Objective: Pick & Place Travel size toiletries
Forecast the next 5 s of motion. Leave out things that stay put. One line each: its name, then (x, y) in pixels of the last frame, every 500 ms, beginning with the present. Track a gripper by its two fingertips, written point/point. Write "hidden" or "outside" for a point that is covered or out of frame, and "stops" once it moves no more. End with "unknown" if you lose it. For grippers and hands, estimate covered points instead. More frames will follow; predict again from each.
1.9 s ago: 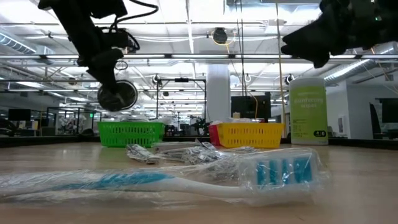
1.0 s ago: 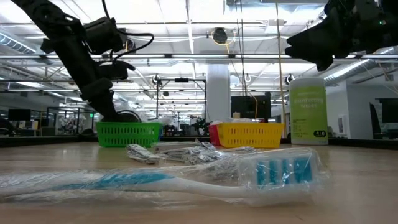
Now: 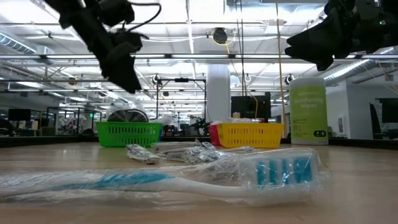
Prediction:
wrapped blue and white toothbrush: (163, 180) (163, 180) (163, 180) (163, 180) (163, 180) (163, 180) (163, 180) (157, 183) (142, 153) (129, 67) (178, 27)
robot's left gripper: (136, 94)/(141, 91) (132, 35)/(128, 19) (99, 23)/(81, 2) (102, 64)/(88, 39) (105, 57)/(91, 34) (106, 63)/(93, 46) (107, 65)/(100, 50) (107, 65)/(100, 50) (107, 65)/(100, 50) (107, 66)/(101, 47) (106, 74)/(101, 56)
robot's right gripper: (286, 38)/(284, 48) (286, 39)/(284, 48) (288, 42)/(286, 51) (288, 42)/(286, 51) (289, 37)/(286, 49) outside/(257, 11) outside/(227, 22) (266, 105)/(241, 113) (265, 127)/(251, 129) (222, 42)/(218, 46) (213, 32)/(214, 33)

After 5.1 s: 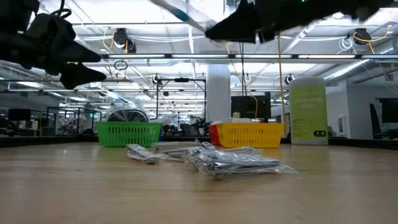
wrapped blue and white toothbrush: (188, 19) (188, 29) (190, 25) (193, 18) (195, 17) (196, 20) (196, 23) (167, 34) (141, 44) (122, 54) (122, 69)
robot's left gripper: (108, 76)/(103, 59) (123, 63)/(119, 48) (150, 45)/(148, 28) (182, 13)/outside (188, 5)/outside (189, 4)/outside (190, 3)/(190, 3) (172, 24)/(173, 23) (134, 36)/(135, 35) (127, 50)/(128, 50) (124, 61)/(124, 61)
robot's right gripper: (212, 35)/(214, 36) (209, 49)/(210, 50) (207, 45)/(208, 47) (207, 37)/(208, 39) (207, 33)/(208, 35) (207, 33)/(208, 35) (207, 36)/(209, 42) (243, 14)/(242, 32) (289, 39)/(283, 54) (305, 46)/(296, 62) (306, 47)/(297, 61)

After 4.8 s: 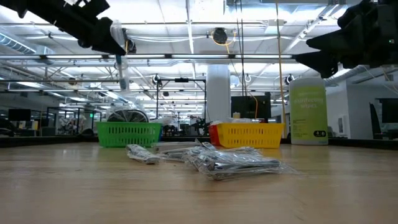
wrapped blue and white toothbrush: (121, 57) (124, 87) (138, 109) (151, 120) (155, 121) (161, 118) stops
robot's left gripper: (126, 54)/(126, 54) (129, 83)/(129, 83) (141, 110)/(142, 110) (140, 116)/(141, 117) (135, 106)/(141, 111) (145, 90)/(157, 95) (164, 64)/(169, 56) (174, 100)/(175, 94) (170, 141)/(174, 143) (169, 150)/(171, 153) (170, 151)/(171, 152)

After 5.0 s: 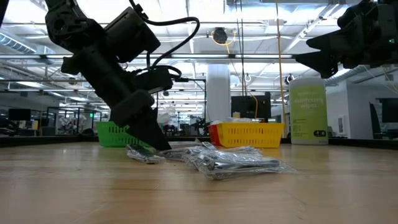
wrapped metal nail clipper: (178, 146) (185, 112) (198, 48) (209, 14) (216, 31) (218, 33) (218, 32) (218, 32) (232, 64) (248, 103) (260, 122)
robot's left gripper: (170, 151)/(171, 152) (176, 136)/(176, 136) (193, 51)/(193, 50) (204, 20)/(204, 19) (212, 41)/(212, 40) (213, 42)/(213, 41) (213, 42)/(213, 41) (213, 41)/(213, 40) (197, 39)/(197, 25) (151, 68)/(156, 59) (153, 91)/(159, 86)
robot's right gripper: (306, 47)/(297, 62) (306, 45)/(297, 60) (306, 13)/(296, 36) (291, 41)/(289, 61) (254, 44)/(258, 62) (219, 22)/(221, 40) (217, 29)/(219, 42) (218, 34)/(218, 36) (222, 46)/(223, 47) (252, 100)/(252, 100) (261, 113)/(264, 113)

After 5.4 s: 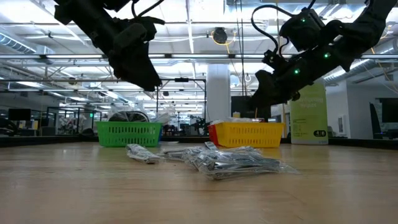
wrapped metal nail clipper: (143, 154) (143, 154) (146, 154) (149, 154) (146, 154) (151, 154) (159, 155) (162, 154) (158, 137) (176, 90) (187, 68)
robot's left gripper: (157, 91)/(162, 85) (157, 90)/(163, 84) (149, 125)/(129, 124) (157, 163)/(134, 170) (143, 164)/(120, 168) (145, 149)/(124, 153) (149, 164)/(126, 172) (146, 165)/(138, 166) (134, 144)/(131, 144) (171, 89)/(170, 91) (182, 64)/(182, 67)
robot's right gripper: (252, 104)/(259, 105) (233, 69)/(236, 79) (233, 52)/(232, 64) (233, 52)/(233, 64) (234, 54)/(233, 66) (234, 54)/(233, 66) (234, 54)/(233, 66) (234, 55)/(233, 66) (234, 56)/(234, 67) (234, 56)/(234, 69) (218, 60)/(221, 76)

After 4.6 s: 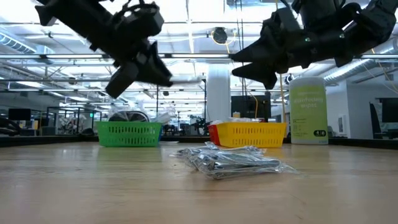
wrapped metal nail clipper: (182, 80) (188, 65) (187, 66) (187, 66) (187, 65) (187, 65) (188, 67) (225, 87) (249, 106) hidden hidden
robot's left gripper: (174, 80)/(173, 83) (181, 65)/(181, 68) (178, 67)/(178, 70) (179, 67)/(179, 69) (179, 67)/(179, 69) (179, 67)/(179, 69) (175, 52)/(183, 56) (166, 36)/(174, 28) (166, 44)/(175, 37) stops
robot's right gripper: (233, 58)/(234, 71) (212, 57)/(215, 75) (191, 57)/(195, 75) (190, 54)/(192, 66) (191, 57)/(192, 64) (191, 60)/(192, 62) (191, 57)/(192, 59) (228, 75)/(229, 76) (257, 101)/(258, 101) (262, 107)/(264, 108) (258, 98)/(264, 102)

